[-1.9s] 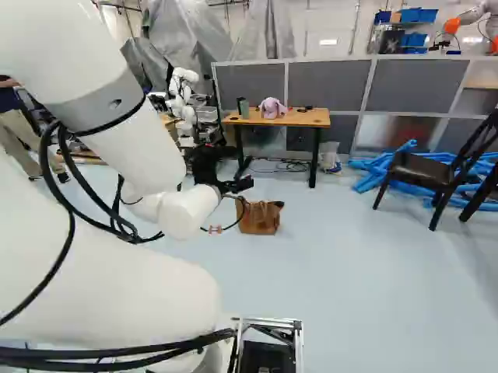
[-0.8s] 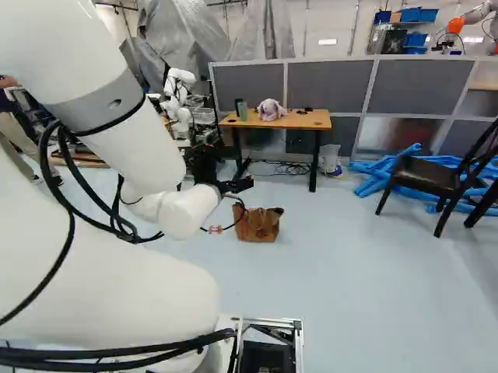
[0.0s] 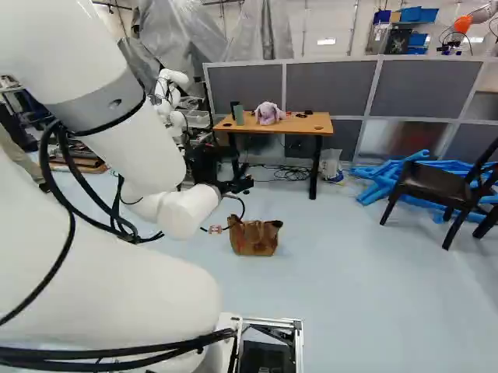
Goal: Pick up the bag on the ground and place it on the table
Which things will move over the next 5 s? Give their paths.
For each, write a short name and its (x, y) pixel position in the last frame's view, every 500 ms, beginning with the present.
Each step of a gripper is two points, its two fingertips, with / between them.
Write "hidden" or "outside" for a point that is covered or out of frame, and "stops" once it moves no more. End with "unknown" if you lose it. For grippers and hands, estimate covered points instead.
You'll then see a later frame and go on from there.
brown tote bag: (254, 237) (253, 246) (250, 256) (248, 265) stops
robot's right gripper: (211, 179)/(246, 179) (211, 179)/(246, 179) (211, 179)/(246, 179) (212, 179)/(246, 179) (213, 184)/(247, 184) (217, 190)/(248, 191) (220, 201)/(250, 202) (222, 214)/(251, 215) (225, 226)/(254, 228) (229, 230)/(257, 232) (230, 235)/(257, 237)

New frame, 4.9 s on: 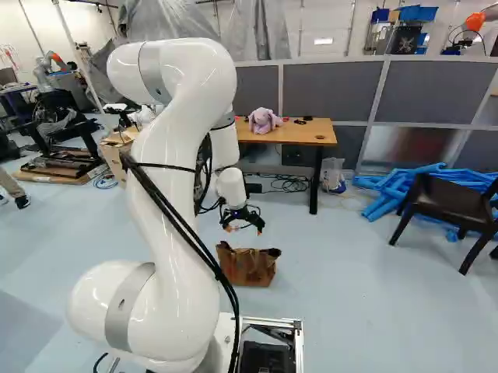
robot's right gripper: (230, 234)/(257, 236) (231, 237)/(258, 239) (232, 240)/(258, 242) (233, 244)/(259, 247) (235, 246)/(258, 255) (238, 249)/(256, 262) (241, 251)/(254, 268) (244, 254)/(251, 274) (246, 257)/(250, 278) (246, 258)/(250, 279) (247, 266)/(249, 275)

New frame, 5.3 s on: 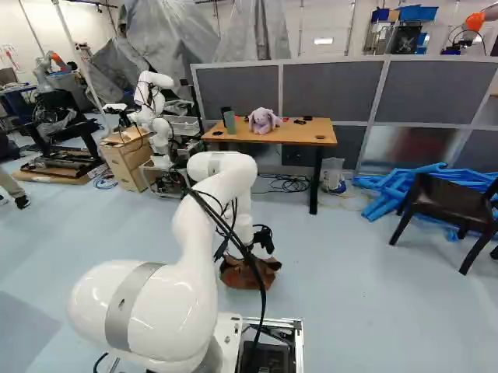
brown tote bag: (249, 273) (248, 274) (247, 270) (247, 267) (246, 262) (245, 258) (245, 253) (245, 248) (243, 244) (242, 239) (241, 233)
robot's right gripper: (248, 270)/(248, 271) (248, 267)/(248, 268) (247, 263)/(247, 264) (247, 260)/(247, 260) (246, 255)/(246, 256) (246, 251)/(246, 252) (245, 247)/(245, 247) (244, 242)/(245, 243) (244, 237)/(244, 238) (243, 231)/(243, 232) (243, 226)/(243, 226)

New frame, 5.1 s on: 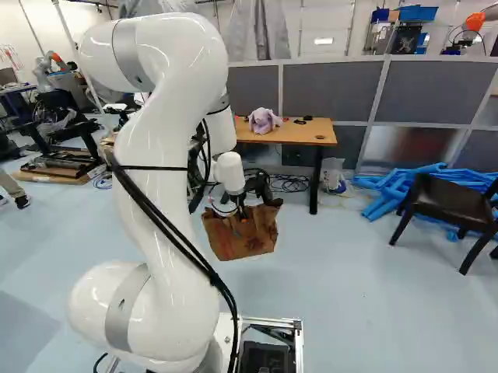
brown tote bag: (241, 232) (240, 227) (239, 222) (237, 218) (236, 214) (235, 207) (233, 200) (232, 190) (232, 180) (233, 172) (233, 164)
robot's right gripper: (242, 225)/(243, 225) (242, 219)/(242, 220) (240, 215)/(241, 216) (239, 211)/(239, 212) (238, 207)/(238, 208) (234, 204)/(234, 204) (233, 195)/(233, 195) (233, 183)/(233, 184) (234, 173)/(234, 174) (234, 164)/(234, 165) (234, 156)/(234, 157)

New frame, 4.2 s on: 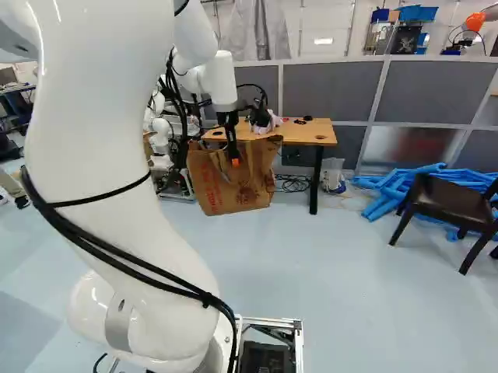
brown tote bag: (233, 176) (233, 169) (233, 161) (233, 153) (234, 144) (235, 139) stops
robot's right gripper: (234, 170)/(234, 170) (234, 161)/(234, 162) (234, 153)/(234, 154) (234, 146)/(234, 146) (235, 135)/(235, 135) stops

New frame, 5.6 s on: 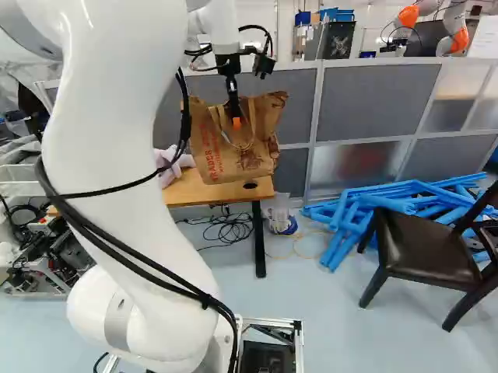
brown tote bag: (235, 139) (235, 138) (232, 141) (227, 146) (225, 150) (223, 155) stops
robot's right gripper: (235, 132)/(235, 132) (235, 132)/(235, 132) (232, 133)/(232, 133) (226, 136)/(226, 137) (222, 140)/(222, 140) (223, 148)/(223, 148) (224, 153)/(224, 154) (221, 144)/(225, 154) (219, 132)/(224, 145) (217, 123)/(223, 137) (217, 120)/(222, 134)

